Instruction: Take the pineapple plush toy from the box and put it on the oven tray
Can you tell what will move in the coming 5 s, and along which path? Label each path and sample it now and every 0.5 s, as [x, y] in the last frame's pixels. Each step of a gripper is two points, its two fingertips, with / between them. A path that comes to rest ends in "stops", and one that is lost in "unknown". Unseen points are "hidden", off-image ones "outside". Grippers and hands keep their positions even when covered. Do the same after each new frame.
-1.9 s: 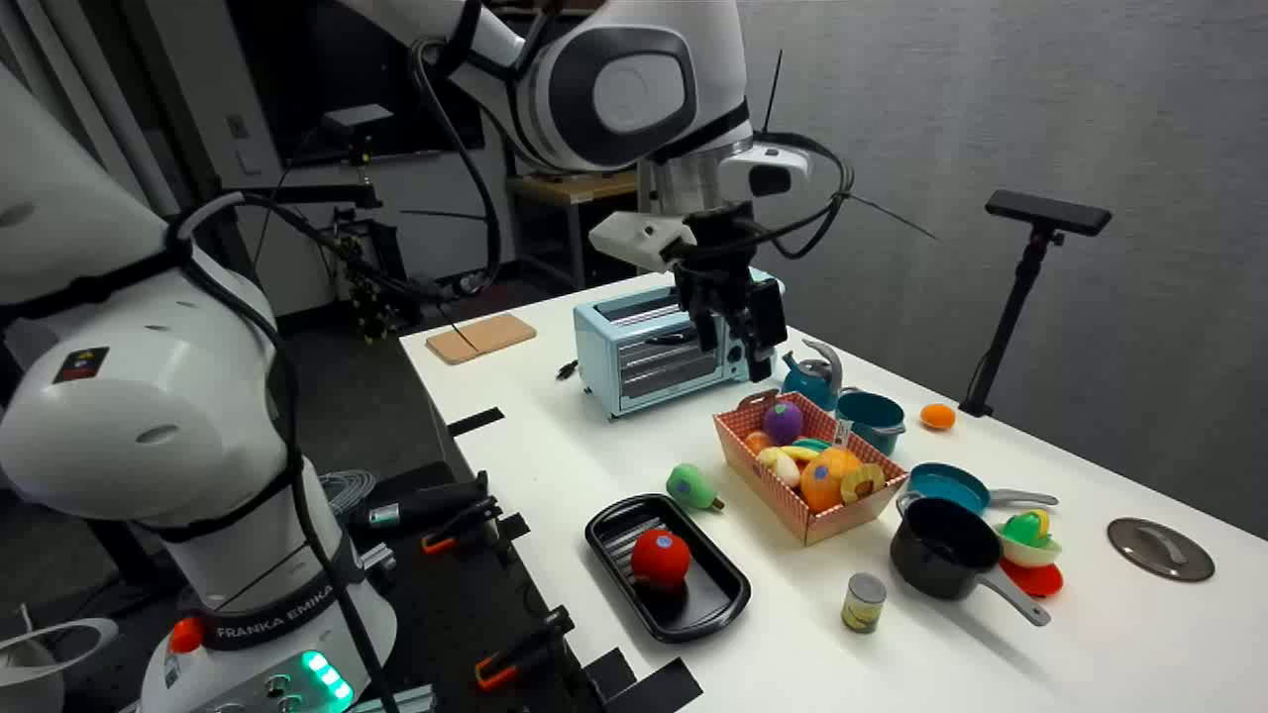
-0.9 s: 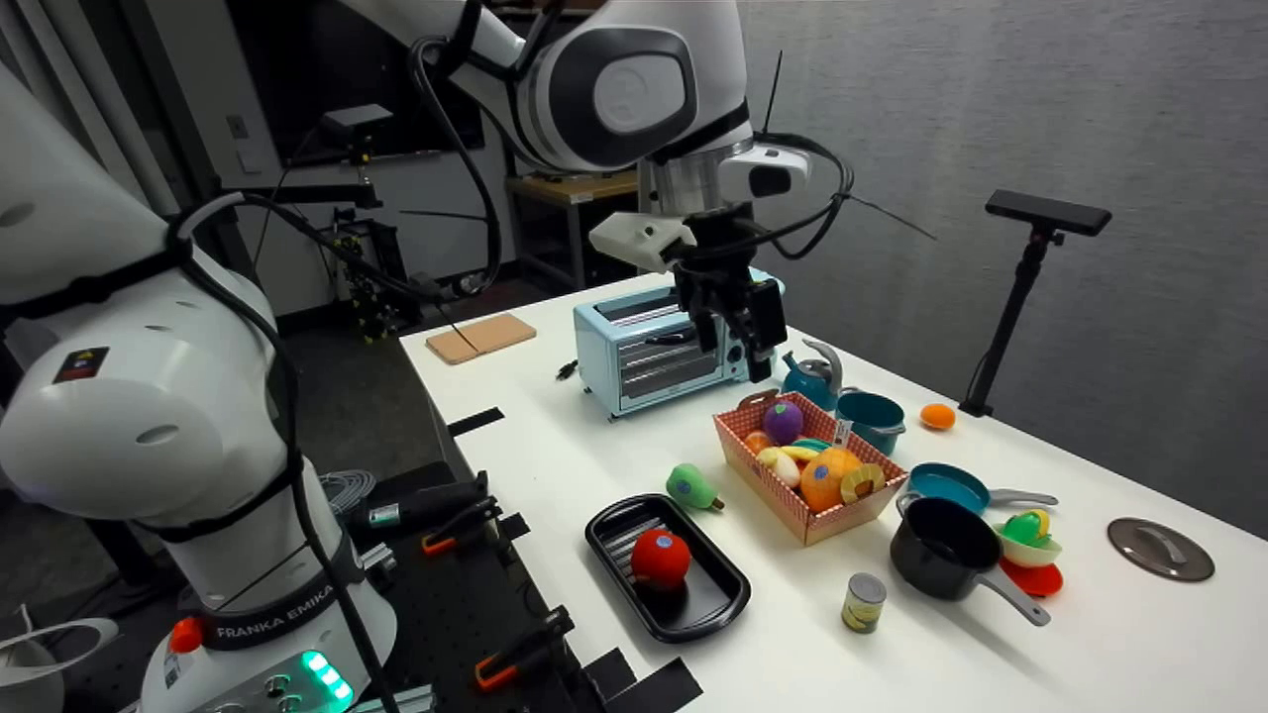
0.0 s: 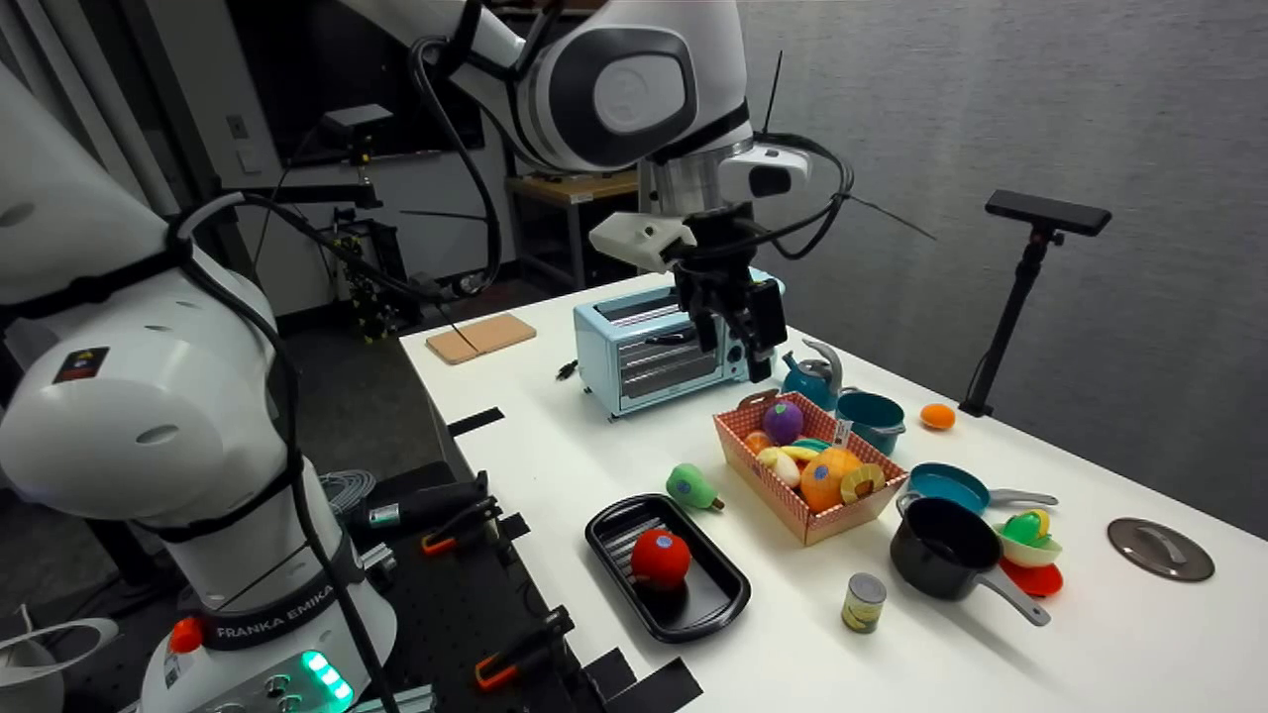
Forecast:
gripper: [761, 376]/[713, 351] [761, 376]/[713, 351] [764, 374]/[715, 348] [767, 372]/[718, 348] [768, 379]/[719, 353] [752, 398]/[705, 367] [774, 396]/[722, 364] [817, 396]/[762, 367] [835, 399]/[780, 373] [864, 400]/[807, 375] [883, 392]/[824, 370]

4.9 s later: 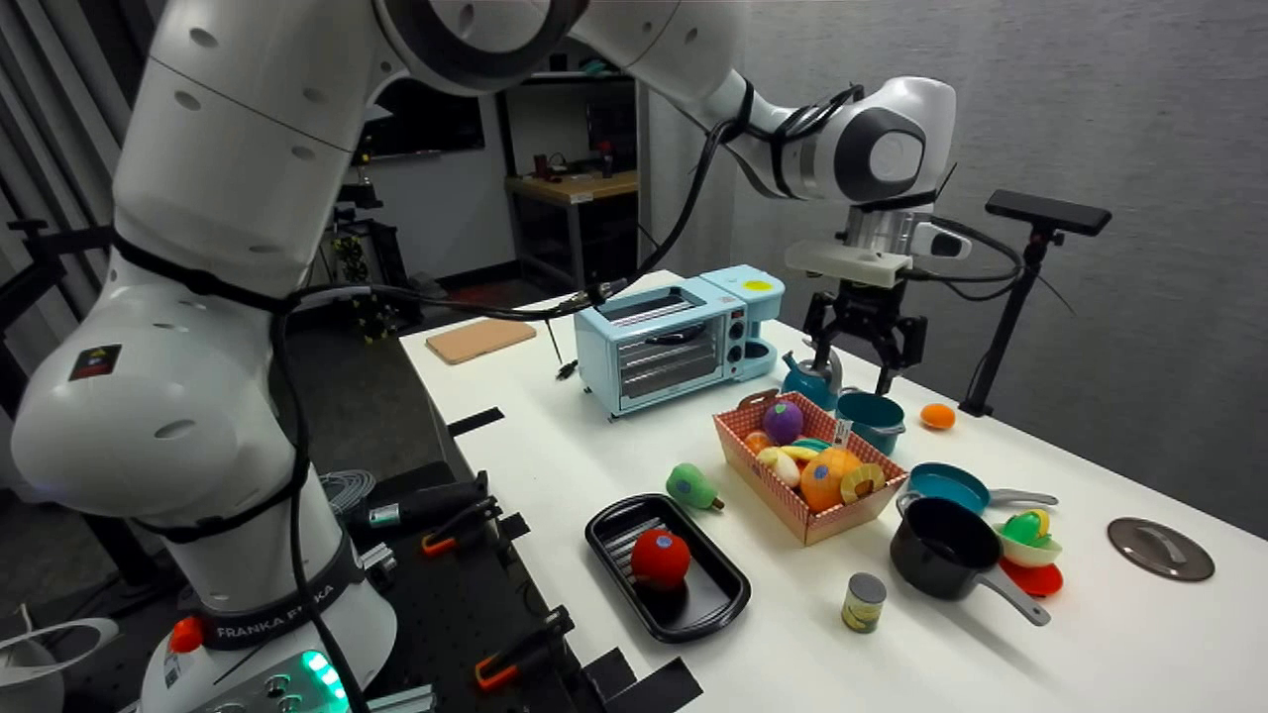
gripper: [881, 393]/[823, 371] [881, 384]/[822, 367] [881, 385]/[822, 368] [882, 392]/[822, 378] [858, 396]/[798, 388] [854, 388]/[793, 387] [864, 373]/[803, 380] [858, 387]/[798, 393] [858, 404]/[797, 407] [865, 424]/[802, 422] [872, 454]/[808, 447]

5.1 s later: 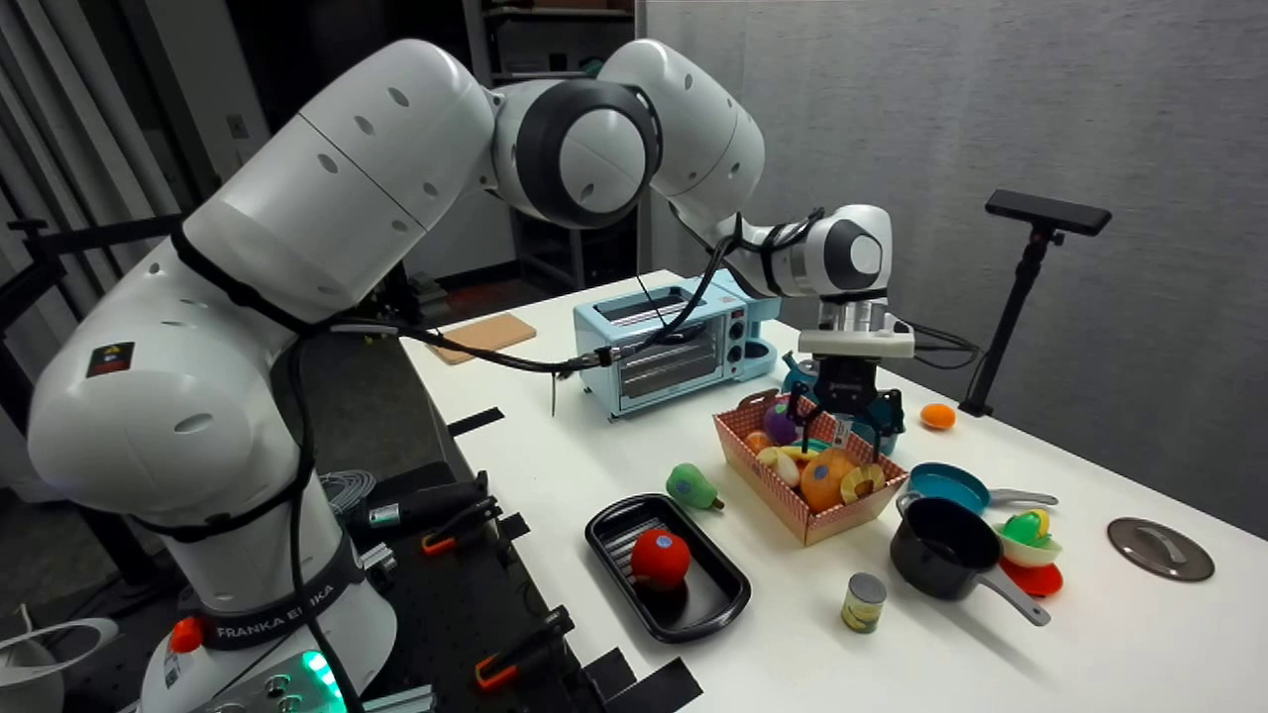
pineapple plush toy: [828, 479] [828, 479] [828, 479] [828, 479] [828, 479] [828, 476] [822, 458] [816, 440] [802, 430] [775, 431] [748, 435]
gripper: [873, 461]/[809, 453] [877, 464]/[813, 456] [876, 445]/[814, 440] [874, 457]/[812, 452] [862, 468]/[818, 463] [845, 463]/[832, 462] [836, 441]/[827, 440] [828, 417]/[818, 416] [822, 403]/[812, 403] [787, 403]/[778, 404] [758, 411]/[749, 412]

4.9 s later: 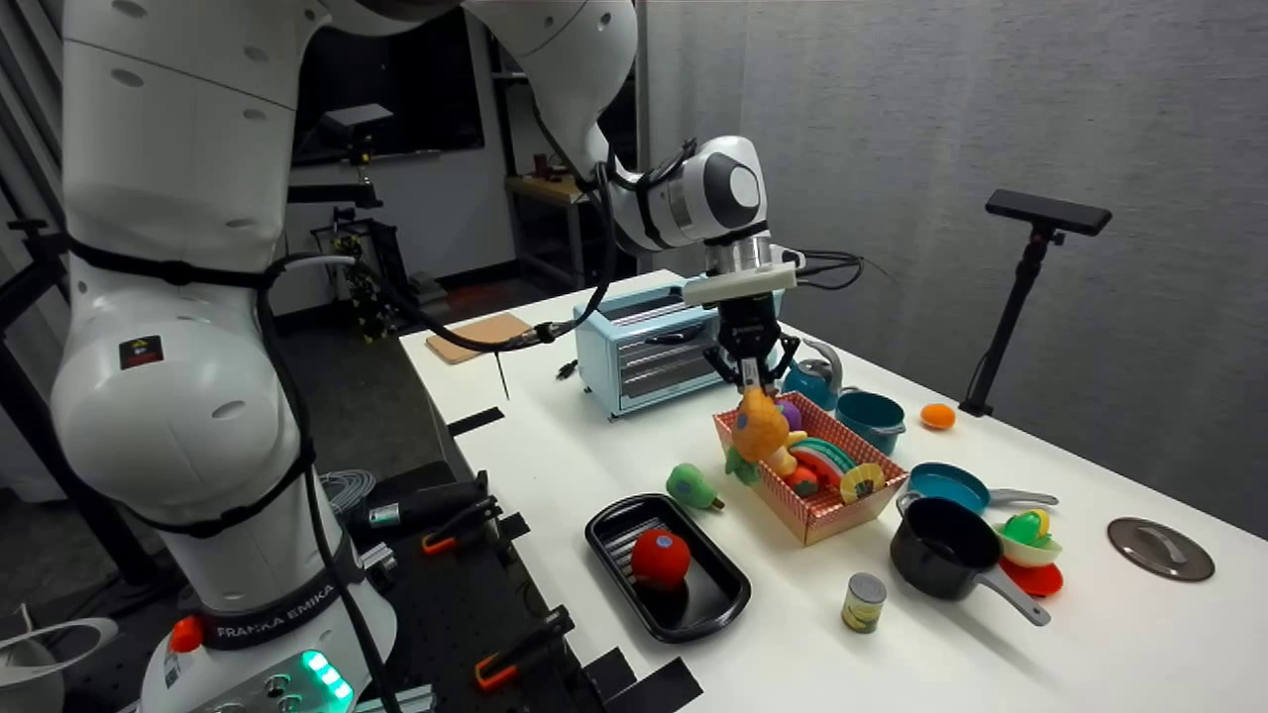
pineapple plush toy: [755, 432] [729, 445] [704, 458] [680, 469] [667, 472] [666, 471] [680, 472] [708, 490] [727, 511] stops
gripper: [765, 409]/[756, 410] [741, 419]/[731, 420] [713, 429]/[704, 430] [686, 440]/[676, 442] [670, 442]/[661, 445] [678, 435]/[648, 445] [692, 417]/[633, 438] [691, 416]/[632, 436] [686, 420]/[626, 439] [667, 433]/[603, 442] [667, 433]/[604, 442]

